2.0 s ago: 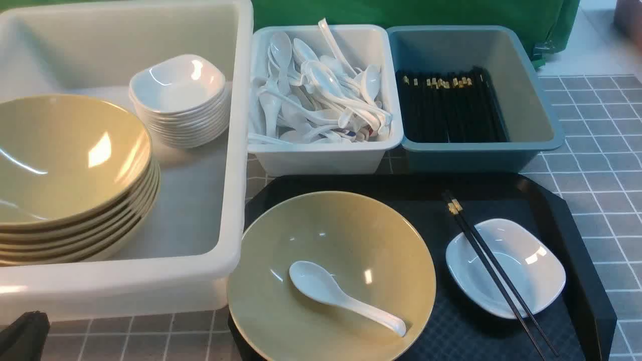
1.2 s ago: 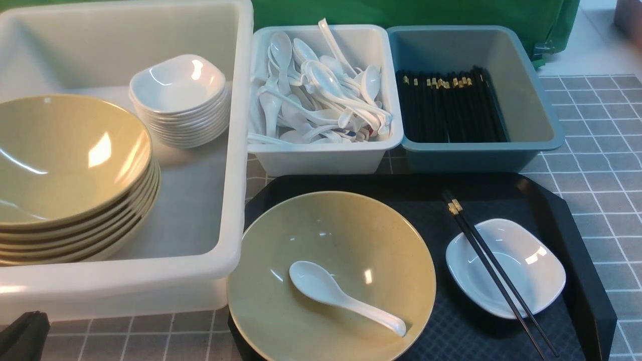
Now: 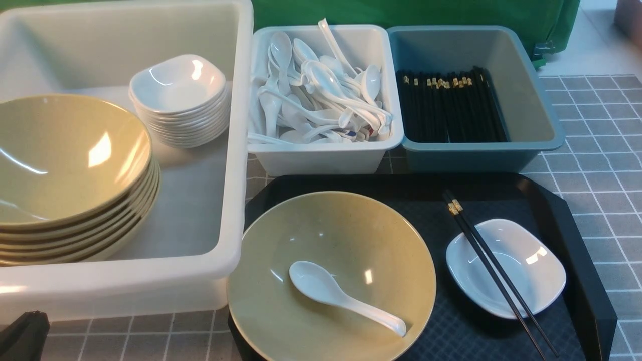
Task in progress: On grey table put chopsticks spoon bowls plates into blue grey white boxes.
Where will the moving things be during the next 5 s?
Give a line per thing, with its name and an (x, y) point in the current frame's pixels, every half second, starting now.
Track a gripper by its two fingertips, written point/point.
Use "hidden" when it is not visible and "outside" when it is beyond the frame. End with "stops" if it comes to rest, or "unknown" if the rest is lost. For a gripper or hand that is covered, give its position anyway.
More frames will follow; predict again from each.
pair of black chopsticks: (499, 275) (499, 275) (499, 275) (499, 275) (499, 275) (499, 275) (499, 275) (500, 276) (504, 277) (494, 203) (484, 129)
robot's left gripper: (39, 323)/(39, 323) (38, 317)/(38, 317) (71, 299)/(71, 299) (44, 262)/(44, 262) (9, 220)/(9, 220) (205, 228)/(205, 228) (294, 233)/(294, 233) (288, 242)/(288, 242) (300, 227)/(300, 227) (298, 225)/(298, 225) (320, 161)/(320, 161)
robot's right gripper: outside outside outside outside outside (572, 269)/(576, 266) (482, 269)/(515, 246) (472, 264)/(501, 245) (478, 268)/(499, 255) (483, 265)/(493, 259) (477, 157)/(488, 150)

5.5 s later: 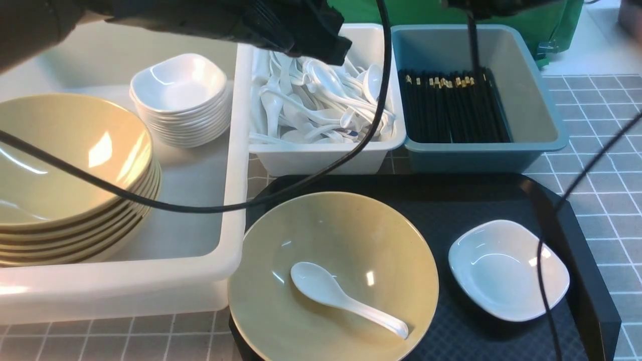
pair of black chopsticks: (475, 55) (480, 92) (479, 107) hidden hidden hidden hidden (481, 107) stops
white soup spoon: (342, 298) (343, 299) (342, 298) (341, 297) (337, 276) (329, 241) (321, 207) (331, 70) (341, 70) (343, 78) (344, 77)
robot's left gripper: (335, 23)/(335, 23) (320, 65)/(320, 65) (237, 127)/(237, 127) (135, 248)/(135, 248) (143, 277)/(143, 278) (144, 291)/(145, 291) (160, 269)/(160, 269) (190, 118)/(190, 118) (201, 111)/(202, 111) (247, 108)/(255, 113) (294, 179)/(318, 203)
robot's right gripper: (457, 6)/(468, 4) (449, 79)/(472, 78) (440, 81)/(471, 66) (384, 190)/(405, 163) (370, 309)/(387, 274) (354, 331)/(375, 293) (344, 261)/(349, 249) (352, 79)/(361, 72) (336, 64)/(370, 51) (377, 42)/(401, 22) (468, 160)/(473, 153)

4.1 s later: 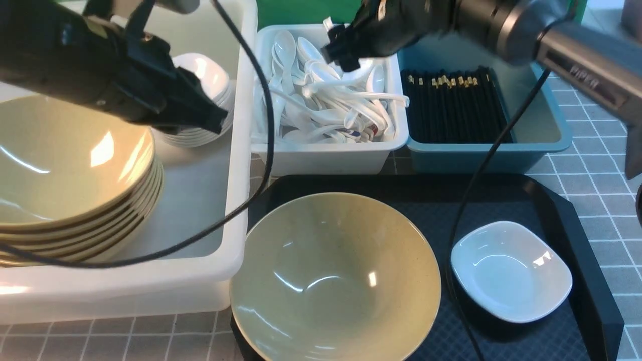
large beige bowl: (335, 280) (333, 279) (332, 279) (351, 280) (313, 182) (132, 118) (42, 139) (42, 152) stops
robot's left gripper: (212, 115)/(212, 115) (266, 132)/(280, 143) (298, 182)/(320, 207) (317, 214)/(322, 220) (294, 127)/(295, 128) outside outside outside (72, 80)/(129, 83) (399, 208)/(443, 234) (452, 237)/(491, 258)
robot's right gripper: (338, 58)/(377, 43) (395, 46)/(412, 31) (486, 186)/(491, 179) (513, 222)/(518, 215) (480, 214)/(485, 206) (362, 227)/(366, 216) (369, 231)/(372, 219) (385, 230)/(389, 216) (462, 199)/(468, 188) outside outside

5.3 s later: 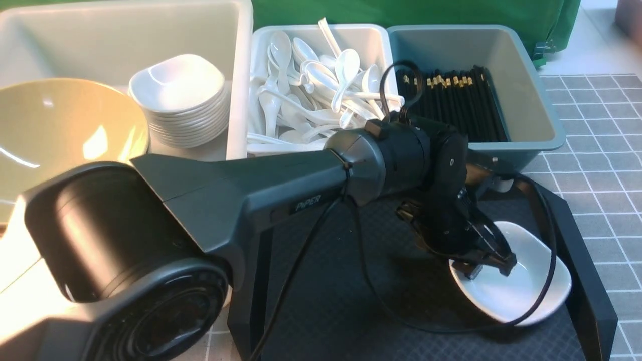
small white dish: (511, 273) (385, 157) (157, 37) (169, 59) (173, 68) (177, 77) stops
robot's left gripper: (460, 262)/(478, 272) (360, 70)/(361, 71) (85, 3)/(86, 3) (138, 53)/(139, 53) (129, 59)/(159, 64) outside outside (22, 174)/(22, 174) outside outside outside
robot's right gripper: outside (599, 239)/(607, 230) (442, 203)/(449, 195) (429, 178)/(436, 169) (418, 165)/(425, 156) (428, 184)/(436, 174) (481, 142)/(492, 130) (577, 148)/(588, 134) (616, 152)/(628, 135) (614, 155)/(628, 138) (612, 161)/(626, 143)

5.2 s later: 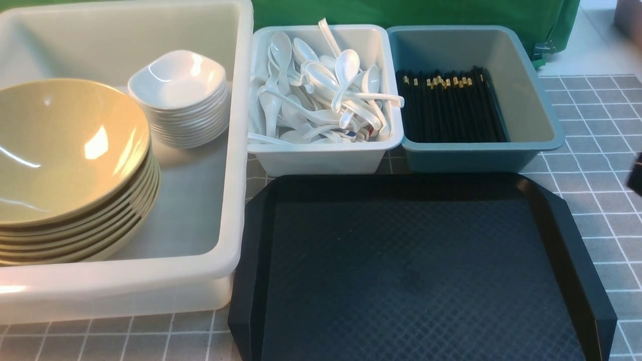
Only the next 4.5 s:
robot's left gripper: outside outside outside outside outside outside (36, 322)/(36, 322) stops
robot's right gripper: (636, 172)/(639, 168) outside outside stops

